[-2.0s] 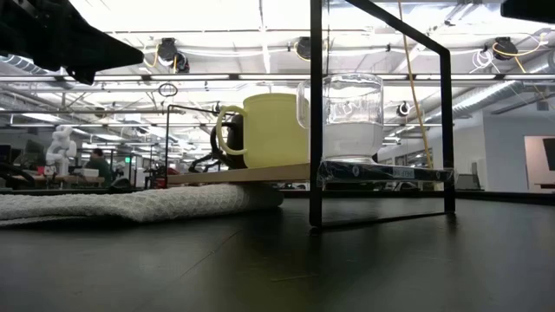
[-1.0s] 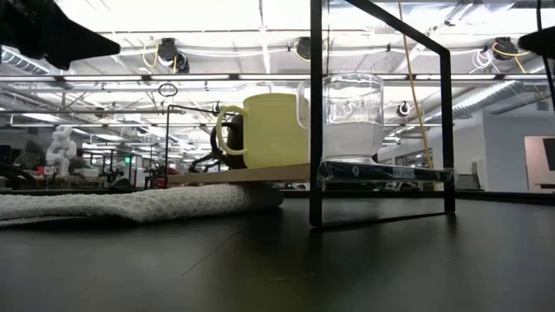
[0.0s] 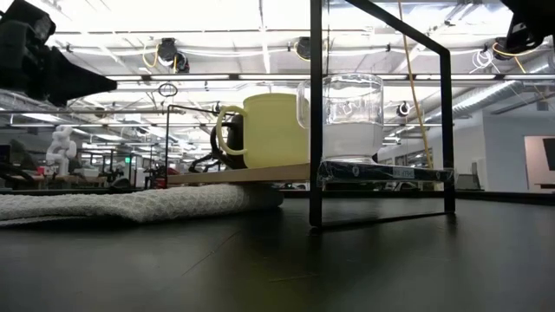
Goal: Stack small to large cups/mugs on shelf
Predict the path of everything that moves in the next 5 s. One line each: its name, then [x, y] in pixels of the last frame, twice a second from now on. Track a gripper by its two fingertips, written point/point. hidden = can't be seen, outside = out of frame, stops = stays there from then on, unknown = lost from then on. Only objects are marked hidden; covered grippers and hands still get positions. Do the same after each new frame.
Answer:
left gripper: [115, 83]/[116, 87] [118, 82]/[119, 86] [117, 78]/[118, 81] [120, 75]/[121, 80] [124, 78]/[125, 82] [128, 80]/[129, 84] [131, 85]/[132, 89] [131, 90]/[132, 94] [132, 99]/[133, 103] [135, 98]/[135, 102] [144, 88]/[147, 99]
right gripper: [502, 2]/[507, 49] [498, 0]/[499, 40] [492, 0]/[490, 38] [462, 3]/[460, 49] [452, 16]/[451, 58] [442, 29]/[442, 68] [443, 35]/[443, 75] [450, 42]/[446, 85] [452, 57]/[447, 101] stops

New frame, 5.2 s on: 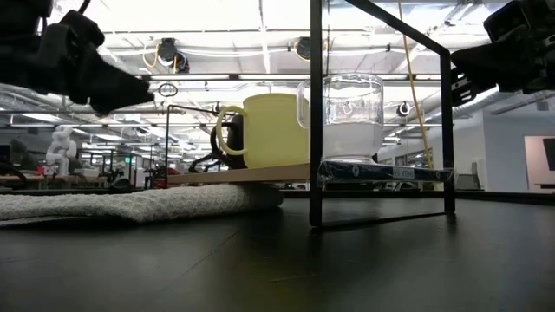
left gripper: [148, 84]/[154, 97] [172, 99]/[173, 113] [202, 106]/[203, 116] [215, 119]/[213, 127] [215, 121]/[213, 128] [218, 114]/[216, 121] [213, 111]/[213, 115] [216, 132]/[214, 136] [218, 130]/[216, 135] [220, 129]/[219, 135] [224, 129]/[223, 135]

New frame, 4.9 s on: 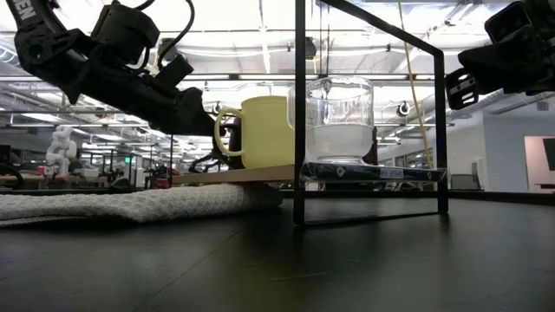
black mug: [245, 143] [245, 143] [245, 143] [245, 143] [244, 143] [241, 142] [234, 142] [228, 141] stops
left gripper: [224, 128]/[222, 134] [226, 130]/[225, 135] [225, 131]/[224, 134] [224, 130]/[223, 134] [223, 130]/[222, 133] [220, 129]/[220, 132] [212, 126]/[211, 130] [204, 124]/[203, 127] [199, 127]/[198, 131] stops

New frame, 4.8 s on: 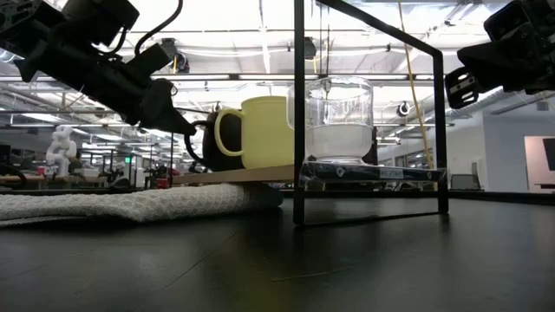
left gripper: [196, 130]/[195, 133] [198, 132]/[197, 135] [199, 127]/[199, 130] [199, 127]/[199, 130] [195, 131]/[194, 134] [193, 133]/[193, 136] [192, 134]/[192, 137] [192, 134]/[191, 138] [188, 137]/[187, 140] [171, 135]/[169, 139] [141, 116]/[139, 120]

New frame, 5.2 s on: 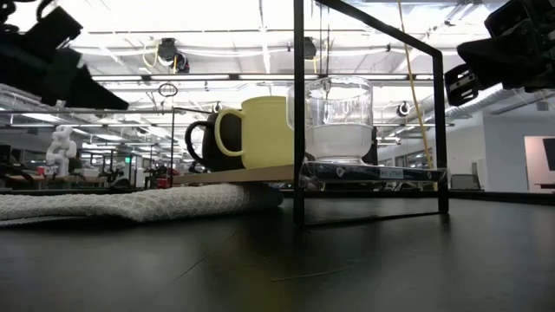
left gripper: [128, 104]/[127, 108] [115, 120]/[114, 124] [123, 49]/[123, 53] [144, 71]/[144, 75] [152, 84]/[151, 88] stops
right gripper: [457, 49]/[449, 102] [457, 45]/[448, 100] [458, 33]/[447, 90] [447, 48]/[441, 98] [442, 54]/[438, 100] [441, 54]/[438, 100] [440, 49]/[438, 98] [439, 43]/[437, 96] stops

